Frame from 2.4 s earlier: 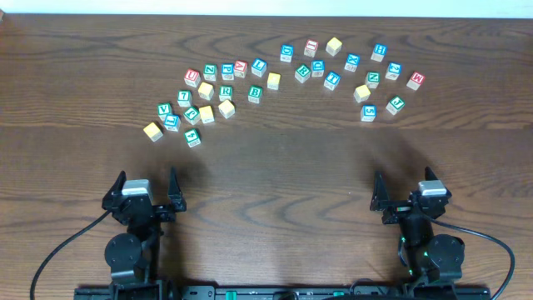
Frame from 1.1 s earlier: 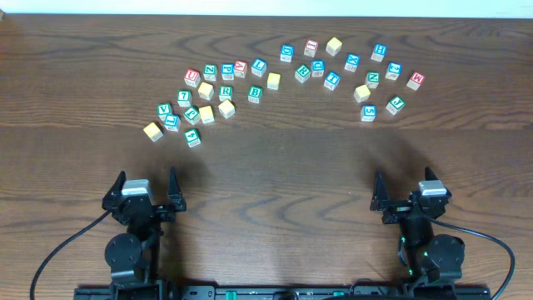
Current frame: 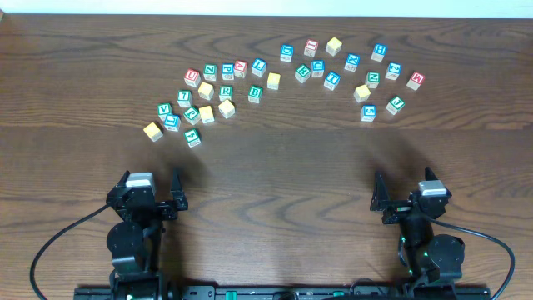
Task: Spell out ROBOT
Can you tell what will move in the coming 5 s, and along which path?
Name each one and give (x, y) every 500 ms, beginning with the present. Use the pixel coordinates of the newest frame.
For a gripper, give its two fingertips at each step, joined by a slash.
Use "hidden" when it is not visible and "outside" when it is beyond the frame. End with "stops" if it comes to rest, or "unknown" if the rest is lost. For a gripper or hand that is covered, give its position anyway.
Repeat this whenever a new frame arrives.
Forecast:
robot's left gripper: (130, 172)/(174, 169) (125, 167)/(170, 164) (131, 168)/(175, 165) (131, 162)/(174, 159) (135, 143)/(179, 140) (127, 127)/(173, 124) (122, 119)/(169, 115) (119, 111)/(166, 106) (116, 104)/(165, 99) (123, 91)/(171, 85) (154, 96)/(198, 92)

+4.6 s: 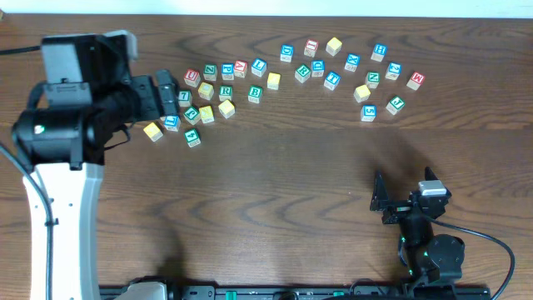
robot's left gripper: (131, 92)/(179, 87) (158, 93)/(201, 89) (170, 95)/(208, 84) (184, 100)/(222, 91) (178, 95)/(218, 88) (182, 59)/(227, 55) (200, 57)/(243, 52) (228, 70)/(264, 67) (239, 85)/(266, 84) (241, 90)/(267, 91) (240, 85)/(265, 87)
robot's right gripper: (378, 172)/(423, 168) (378, 172)/(423, 168) (378, 172)/(423, 168) (376, 171)/(421, 166) (380, 152)/(426, 144) (383, 97)/(426, 92) (381, 69)/(423, 64) (377, 72)/(417, 67) (380, 75)/(420, 71) stops

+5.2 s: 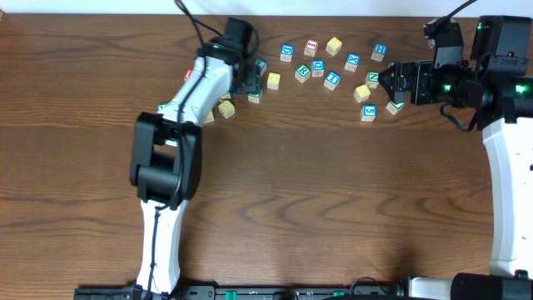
robot's left gripper: (226, 82)/(251, 83) (208, 79)/(234, 77) (208, 87)/(230, 79) (210, 86)/(228, 79) (214, 93)/(232, 86) (215, 90)/(231, 84) (215, 89)/(231, 82) (214, 96)/(230, 90) (217, 92)/(228, 88) (217, 90)/(226, 88) (217, 81)/(228, 79)

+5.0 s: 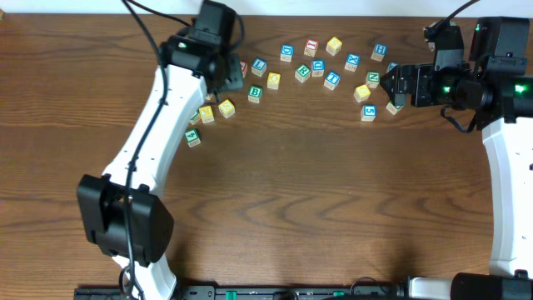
robot's left gripper: (217, 81)/(228, 79) (245, 124)/(255, 124) (250, 138)/(260, 139) (250, 130)/(260, 131) (249, 135)/(258, 136) stops

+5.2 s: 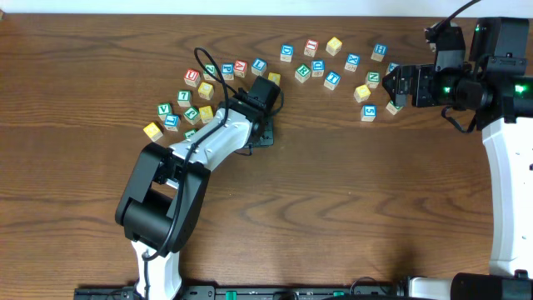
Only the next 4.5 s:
robot's left gripper: (248, 137)/(260, 137) (247, 137)/(260, 136) (236, 124)/(269, 123) (173, 100)/(213, 94) (139, 96)/(181, 86) (129, 100)/(170, 88) stops
robot's right gripper: (385, 81)/(427, 77) (385, 81)/(427, 77) (385, 81)/(427, 77) (377, 78)/(418, 76) (336, 44)/(378, 45) (277, 51)/(303, 54) (257, 71)/(279, 74) (263, 71)/(283, 75) (267, 80)/(280, 82) (271, 80)/(278, 81)

